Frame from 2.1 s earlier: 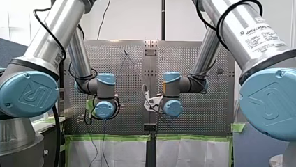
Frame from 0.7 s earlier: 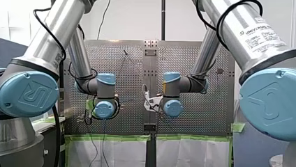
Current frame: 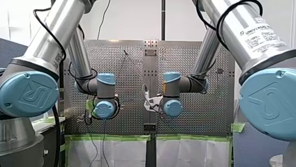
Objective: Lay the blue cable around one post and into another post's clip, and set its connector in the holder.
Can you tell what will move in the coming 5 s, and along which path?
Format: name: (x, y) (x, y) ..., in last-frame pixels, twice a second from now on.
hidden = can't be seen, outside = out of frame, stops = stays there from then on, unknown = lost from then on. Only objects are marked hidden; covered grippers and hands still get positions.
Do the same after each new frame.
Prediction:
thin blue cable: (105, 128) (105, 128) (105, 129) (105, 129) (105, 131) (106, 132) (106, 131) (110, 122) (112, 109) (112, 98) (112, 92)
robot's left gripper: (116, 102) (116, 102) (116, 102) (116, 101) (117, 103) (116, 115) (116, 113) (118, 99) (118, 79) (114, 59) (107, 39)
robot's right gripper: (160, 99) (160, 99) (160, 99) (157, 106) (157, 106) (157, 106) (155, 104) (158, 88) (160, 64) (161, 38) (159, 31)

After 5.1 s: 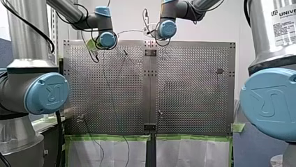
thin blue cable: (112, 91) (114, 92) (116, 95) (119, 98) (120, 103) (124, 102) (128, 101) (132, 100) (137, 99) (139, 100) (140, 100)
robot's left gripper: (108, 38) (108, 41) (109, 42) (113, 48) (114, 58) (115, 60) stops
robot's right gripper: (159, 33) (158, 42) (163, 35) (167, 37) (169, 50) (173, 59) (176, 82) (187, 104) (195, 126) (203, 146) (207, 149)

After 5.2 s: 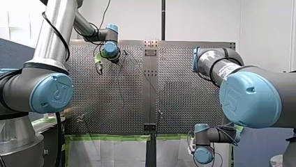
robot's right gripper: (210, 152) (220, 164) outside outside (210, 162) (210, 150) (202, 133) (200, 116) (200, 109) (200, 117) (201, 118)

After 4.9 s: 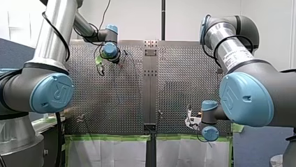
robot's left gripper: (117, 60) (116, 60) (118, 61) (121, 64) (120, 65) (117, 64) (116, 65) (115, 63) (113, 61) (112, 58) (107, 57)

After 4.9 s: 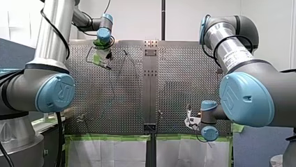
robot's left gripper: (108, 57) (111, 55) (112, 56) (114, 56) (116, 55) (115, 54) (116, 54) (110, 48) (109, 44) (112, 52) (116, 55)

